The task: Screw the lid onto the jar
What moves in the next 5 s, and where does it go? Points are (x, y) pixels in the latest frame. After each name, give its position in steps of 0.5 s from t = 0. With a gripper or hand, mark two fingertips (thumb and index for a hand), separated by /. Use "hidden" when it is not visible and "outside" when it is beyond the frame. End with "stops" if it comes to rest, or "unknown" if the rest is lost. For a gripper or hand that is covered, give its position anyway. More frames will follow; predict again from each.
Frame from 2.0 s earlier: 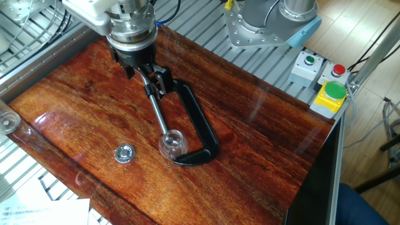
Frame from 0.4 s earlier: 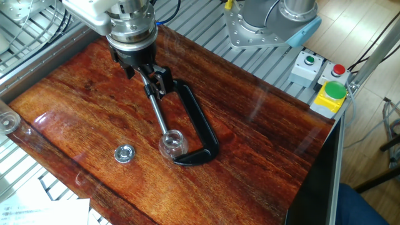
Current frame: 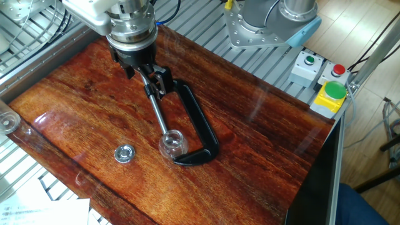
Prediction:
gripper: (161, 94)/(133, 76) (152, 86)/(152, 86) (161, 81)/(160, 81) (147, 88)/(146, 88) (126, 93)/(126, 93) (124, 94)/(124, 94) (126, 95)/(126, 95) (133, 94)/(133, 94) (131, 96)/(130, 96) (121, 116)/(121, 116) (112, 125)/(112, 125)

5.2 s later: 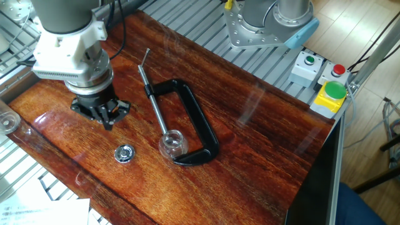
round silver metal lid: (124, 154) (124, 154) (124, 154) (124, 154) (123, 153) (121, 147) (119, 136) (119, 129) (117, 126) (125, 125) (139, 128)
hand on the right: outside outside (311, 157)/(306, 156) (299, 156)/(294, 154) (291, 157)/(286, 153) stops
gripper: (112, 128)/(110, 127) (126, 130)/(101, 132) (135, 148)/(111, 152) (137, 153)/(115, 158) (137, 154)/(117, 158) (127, 150)/(120, 151) (119, 140)/(118, 140) (127, 130)/(126, 130) (118, 128)/(117, 128) (124, 124)/(123, 124) (141, 128)/(141, 127)

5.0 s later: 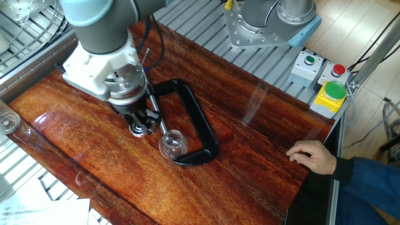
round silver metal lid: (139, 128) (138, 128) (149, 129) (172, 131) (176, 134) stops
hand on the left: outside outside outside (221, 151)/(207, 153) (209, 159)/(190, 160) (203, 155)/(178, 160) (196, 151)/(167, 160) (191, 146)/(157, 158) (189, 142)/(157, 152) stops
hand on the right: (291, 157)/(287, 154) (286, 158)/(279, 153) (260, 155)/(251, 145) (215, 148)/(205, 131) (216, 156)/(202, 137) stops
gripper: (142, 128)/(141, 128) (140, 128)/(140, 128) (143, 130)/(143, 130) (174, 130)/(173, 129) (179, 136)/(178, 135) (176, 138)/(175, 138) (176, 136)/(176, 136) (177, 138)/(176, 138) (172, 141)/(172, 141) (174, 138)/(174, 138) (175, 138)/(174, 138)

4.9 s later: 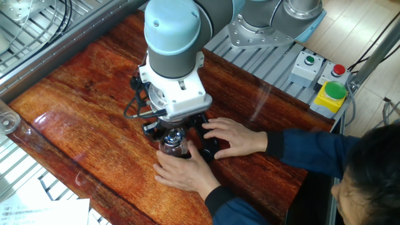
round silver metal lid: (174, 136) (174, 138) (172, 137) (171, 137) (170, 137) (168, 138) (165, 141) (154, 155) (141, 178) (136, 187) (136, 187)
small clear glass jar: (173, 145) (173, 145) (172, 145) (172, 146) (171, 146) (170, 146) (169, 147) stops
hand on the left: (189, 142)/(157, 152) (189, 142)/(157, 152) (189, 143)/(157, 152) (188, 143)/(156, 152) (188, 143)/(156, 152) (187, 144)/(155, 153) (185, 147)/(154, 154) (184, 149)/(152, 157) (184, 150)/(152, 161) (187, 149)/(155, 164) (186, 147)/(156, 163)
gripper: (174, 138)/(174, 138) (177, 139)/(176, 139) (175, 139)/(175, 139) (171, 139)/(170, 140) (167, 141)/(166, 141) (162, 142)/(161, 141) (160, 144)/(156, 141) (165, 159)/(148, 147) (165, 162)/(137, 148) (166, 160)/(138, 150) (166, 150)/(137, 146)

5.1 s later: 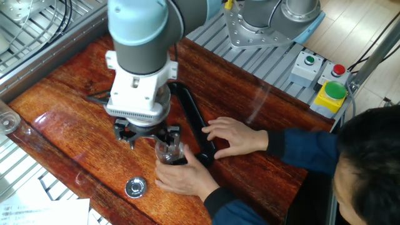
hand on the left: (186, 146)/(156, 162) (188, 145)/(158, 157) (192, 145)/(160, 155) (198, 149)/(164, 158) (208, 145)/(187, 150) (215, 143)/(204, 144) stops
hand on the right: (215, 157)/(208, 139) (216, 155)/(209, 138) (217, 155)/(209, 135) (219, 155)/(208, 131) (223, 152)/(208, 131) (225, 150)/(208, 131) stops
gripper: (166, 150)/(137, 146) (147, 140)/(146, 140) (150, 134)/(149, 134) (151, 137)/(150, 137) (144, 140)/(144, 141) (123, 169)/(122, 170) (138, 172)/(113, 180) (138, 169)/(113, 176) (140, 169)/(124, 174) (131, 165)/(131, 165) (127, 149)/(126, 149)

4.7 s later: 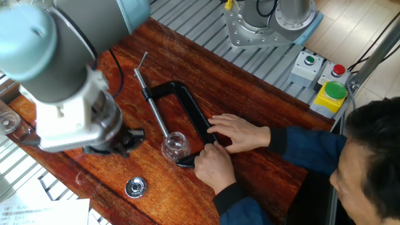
gripper: (129, 155)/(129, 155) (127, 148)/(126, 148) (126, 148)/(126, 148) (124, 150)/(123, 150) (127, 169)/(126, 169) (134, 172)/(134, 172) (146, 167)/(131, 170) (153, 183)/(129, 190) (151, 190)/(127, 199) (150, 187)/(127, 196) (150, 182)/(127, 191)

